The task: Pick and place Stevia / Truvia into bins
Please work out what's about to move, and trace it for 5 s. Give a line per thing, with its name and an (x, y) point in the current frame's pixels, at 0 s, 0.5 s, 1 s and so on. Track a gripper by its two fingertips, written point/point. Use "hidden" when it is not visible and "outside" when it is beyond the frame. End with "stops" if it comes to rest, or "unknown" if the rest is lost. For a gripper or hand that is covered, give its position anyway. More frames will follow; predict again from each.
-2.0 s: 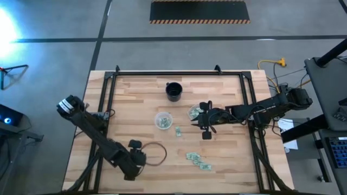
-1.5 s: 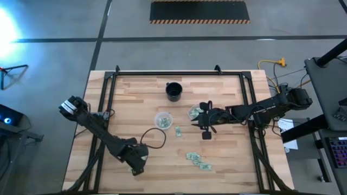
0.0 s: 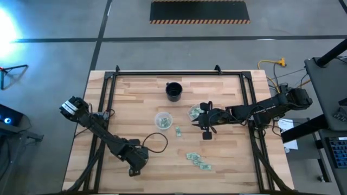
robot's left gripper: (140, 158)/(140, 165) (139, 160)/(139, 163) (136, 158)/(136, 165) (135, 157)/(136, 169) (136, 155)/(137, 168) (136, 156)/(136, 166) (135, 157)/(135, 163) (134, 157)/(135, 160) (136, 158)/(136, 161) (143, 158)/(142, 166) (146, 160)/(143, 169)

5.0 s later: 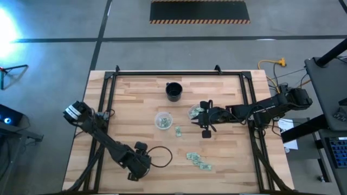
robot's left gripper: (146, 160)/(143, 169) (144, 160)/(142, 169) (143, 160)/(141, 169) (142, 162)/(140, 169) (142, 162)/(141, 168) (144, 162)/(142, 167) (144, 162)/(143, 167) (146, 159)/(145, 164) (150, 150)/(149, 155) (157, 131)/(157, 136) (164, 116)/(163, 120)

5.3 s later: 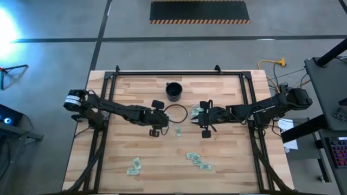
robot's left gripper: (164, 115)/(164, 120) (166, 117)/(165, 122) (165, 115)/(164, 122) (157, 123)/(156, 131) (148, 133)/(148, 141) (143, 134)/(143, 142) stops
robot's right gripper: (191, 122)/(191, 120) (191, 122)/(191, 120) (191, 122)/(191, 120) (189, 129)/(189, 127) (181, 136)/(180, 133) (176, 132)/(178, 126) (177, 133)/(180, 128) (176, 132)/(180, 127) (176, 134)/(181, 127) stops

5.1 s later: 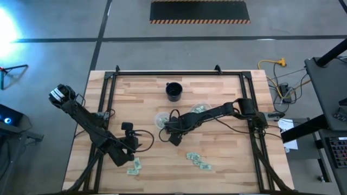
robot's left gripper: (141, 135)/(142, 143) (141, 135)/(142, 143) (141, 135)/(142, 143) (141, 135)/(142, 143) (141, 135)/(142, 143) (141, 135)/(142, 143) (142, 134)/(143, 142) (142, 134)/(143, 142) (143, 133)/(144, 141) (144, 135)/(144, 143) (139, 155)/(137, 163)
robot's right gripper: (177, 135)/(182, 128) (178, 135)/(182, 130) (179, 134)/(181, 131) (179, 133)/(180, 132) (181, 133)/(181, 132) (184, 131)/(185, 130) (194, 115)/(194, 114) (202, 110)/(202, 109) (203, 110)/(204, 109) (202, 111)/(204, 107) (200, 116)/(202, 112)

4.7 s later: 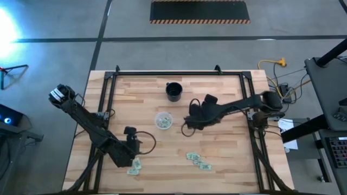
robot's left gripper: (142, 143)/(142, 151) (139, 161)/(137, 169) (134, 166)/(133, 175) (132, 168)/(131, 176) (131, 168)/(131, 176) (132, 170)/(132, 174) (132, 173)/(132, 173) (151, 147)/(151, 147) (162, 122)/(162, 122) (162, 119)/(161, 121) (159, 114)/(160, 120)
robot's right gripper: (201, 110)/(203, 106) (198, 122)/(200, 117) (196, 129)/(198, 125) (196, 132)/(198, 128) (196, 136)/(198, 131) (196, 136)/(198, 132) (198, 136)/(199, 132) (198, 133)/(199, 130) (198, 130)/(199, 127) (201, 124)/(202, 121) (203, 128)/(204, 125)

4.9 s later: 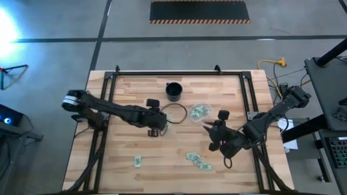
green sweetener packet: (195, 157) (195, 157) (195, 157) (195, 157) (195, 157) (195, 156) (195, 155) (196, 149) (198, 133) (196, 116) (197, 114)
robot's left gripper: (161, 113)/(161, 119) (151, 126)/(151, 132) (149, 130)/(150, 137) (149, 136)/(149, 143) stops
robot's right gripper: (204, 124)/(204, 122) (203, 145)/(203, 142) (200, 157)/(200, 153) (196, 160)/(196, 154) (196, 160)/(196, 155) (197, 159)/(197, 155) (197, 155)/(197, 154) (196, 154)/(196, 154) (196, 129)/(196, 129) (197, 113)/(197, 113) (197, 112)/(198, 109)

